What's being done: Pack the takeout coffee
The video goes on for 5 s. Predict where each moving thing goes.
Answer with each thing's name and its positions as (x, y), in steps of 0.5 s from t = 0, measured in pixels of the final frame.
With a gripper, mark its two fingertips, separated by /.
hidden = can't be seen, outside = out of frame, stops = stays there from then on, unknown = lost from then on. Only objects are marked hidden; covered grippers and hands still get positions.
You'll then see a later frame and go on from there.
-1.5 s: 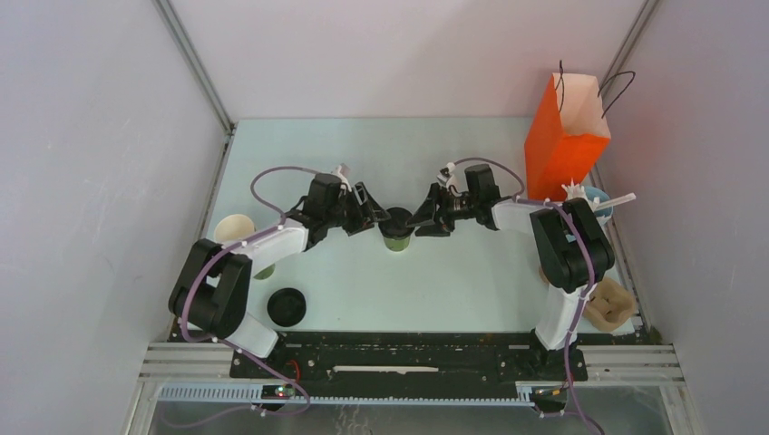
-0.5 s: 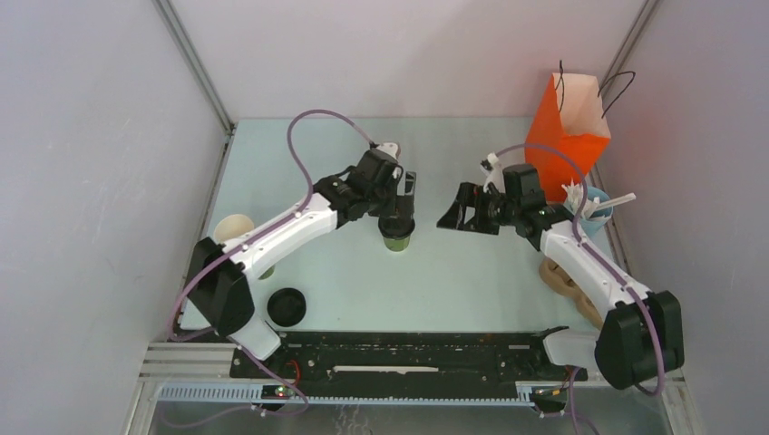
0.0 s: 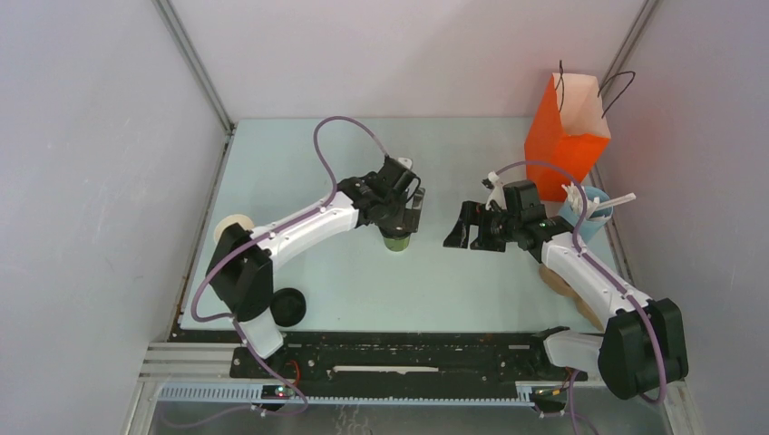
green cup with black lid: (396, 230) (376, 225) (356, 220) (317, 208) (283, 196) stops
robot's left gripper: (380, 219)/(413, 225) (385, 217)/(412, 223) (365, 210)/(392, 215) (289, 200)/(316, 194) (268, 189)/(293, 179) (268, 184)/(298, 172) (221, 206)/(254, 191) (240, 239)/(264, 231) (245, 227)/(253, 225) (247, 226)/(250, 225) (243, 226)/(243, 226)
robot's right gripper: (445, 243)/(469, 246) (444, 243)/(469, 246) (444, 243)/(469, 245) (443, 242)/(467, 244) (442, 243)/(466, 245) (442, 243)/(465, 244) (437, 244)/(460, 244) (432, 248)/(454, 246) stops

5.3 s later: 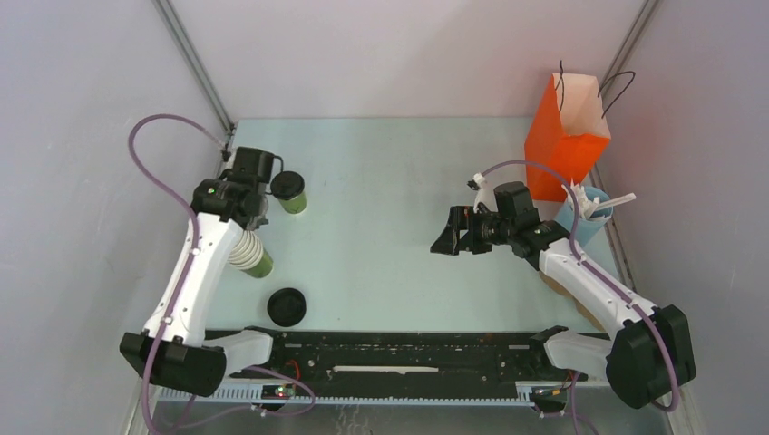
robot's left gripper: (241, 223)/(241, 223) (241, 224)/(241, 224) (254, 230)/(254, 230) (256, 233)/(256, 233) (258, 233)/(258, 233) (259, 233)/(259, 233) (256, 233)/(256, 233) (251, 234)/(251, 234) (242, 224)/(242, 224) (216, 186)/(216, 186) (343, 178)/(343, 178)
robot's right gripper: (432, 249)/(454, 247) (428, 250)/(450, 248) (329, 236)/(344, 245) (265, 232)/(281, 242) (275, 239)/(290, 251) (264, 240)/(278, 252) (259, 243)/(275, 254) (257, 246)/(274, 256) (259, 241)/(277, 251) (260, 229)/(278, 241) (435, 197)/(461, 204)

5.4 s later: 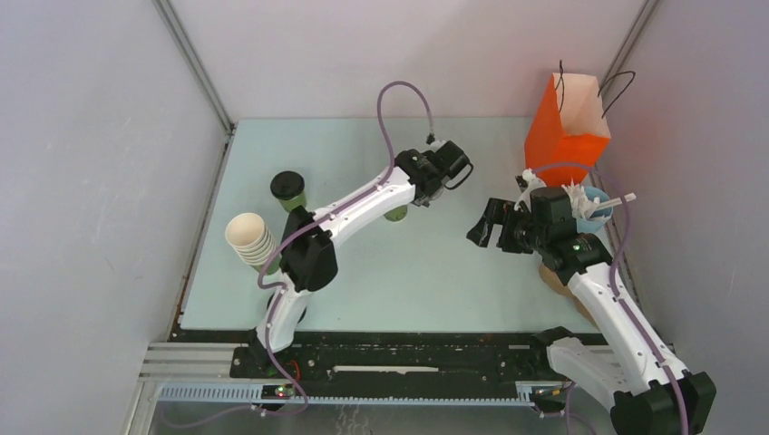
green paper cup: (395, 201) (405, 210) stops
black plastic lid: (286, 306) (286, 306) (286, 306) (286, 306) (286, 306) (286, 306) (287, 308) (294, 283) (328, 263) (370, 249) (399, 233)
robot's left gripper: (405, 194)/(405, 194) (417, 204)/(417, 204) (408, 203)/(425, 213) (278, 206)/(322, 210) (248, 245)/(291, 246) (227, 249)/(270, 245) (227, 248)/(269, 245) (228, 247)/(271, 243) (310, 239)/(344, 237) (372, 235)/(383, 234) (380, 235)/(382, 235)
robot's right gripper: (470, 234)/(499, 239) (473, 239)/(502, 243) (473, 240)/(502, 245) (391, 274)/(418, 269) (298, 298)/(315, 291) (304, 299)/(310, 296) (305, 295)/(305, 295) (306, 276)/(306, 276) (397, 227)/(397, 227) (417, 226)/(417, 226) (418, 226)/(418, 226)

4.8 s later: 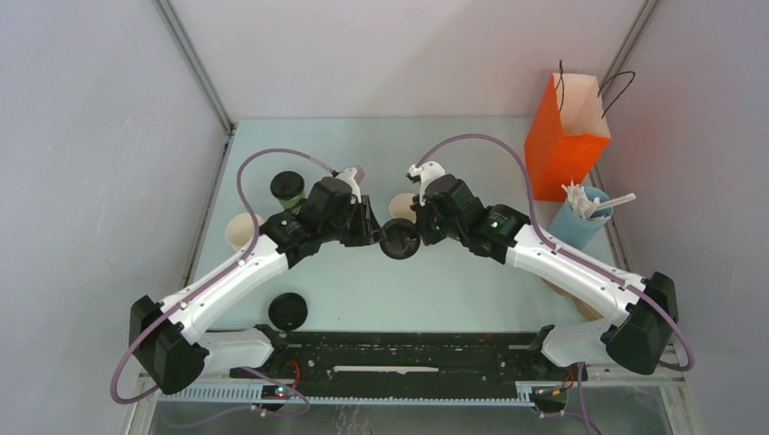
black plastic lid: (399, 239) (398, 221) (395, 200) (391, 191) (391, 192) (392, 194) (392, 196) (407, 184) (410, 190) (408, 202) (406, 205)
robot's left gripper: (378, 235)/(384, 235) (382, 223)/(382, 223) (393, 187)/(393, 187) (389, 189)/(389, 189) (390, 192)/(390, 192) (391, 193)/(391, 193) (390, 197)/(390, 197) (376, 202)/(379, 199) (316, 223)/(342, 216) stops
robot's right gripper: (418, 226)/(418, 226) (420, 218)/(448, 209) (419, 199)/(419, 202) (406, 198)/(398, 203) (402, 193)/(393, 199) (399, 194)/(392, 200) (394, 196)/(391, 201) (403, 187)/(403, 191) (395, 197)/(421, 188) (397, 205)/(422, 191) (397, 211)/(421, 195)

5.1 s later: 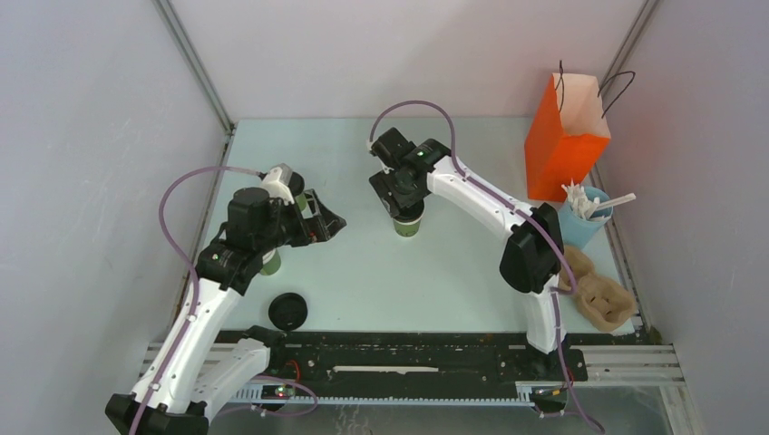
robot's left gripper: (317, 226)/(344, 222) (318, 225)/(345, 221) (320, 225)/(346, 221) (327, 228)/(353, 223) (373, 218)/(393, 207) (386, 204)/(401, 194) (388, 203)/(400, 195) (391, 199)/(399, 194) (392, 201)/(401, 196) stops
robot's right gripper: (398, 211)/(422, 196) (398, 213)/(423, 198) (399, 213)/(425, 197) (394, 203)/(422, 188) (423, 191)/(440, 195) (417, 190)/(428, 196) (416, 193)/(424, 198) (416, 197)/(423, 204) (415, 203)/(424, 213) (419, 205)/(425, 215) (419, 209)/(425, 221)

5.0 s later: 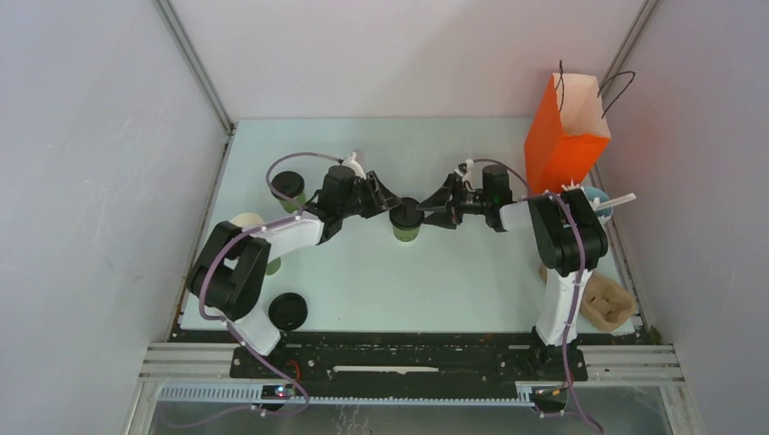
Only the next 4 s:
robot's left gripper: (392, 205)/(400, 202) (392, 210)/(402, 207) (392, 212)/(402, 208) (392, 211)/(402, 208) (393, 212)/(403, 209) (393, 213)/(403, 210) (377, 222)/(402, 215) (384, 205)/(416, 210) (389, 212)/(420, 224)
robot's right gripper: (419, 209)/(426, 221) (415, 197)/(424, 212) (415, 200)/(422, 214) (408, 216)/(420, 228) (413, 220)/(421, 232) (415, 226)/(418, 234) (411, 212)/(418, 223) (429, 211)/(447, 218) (446, 239)/(467, 244)

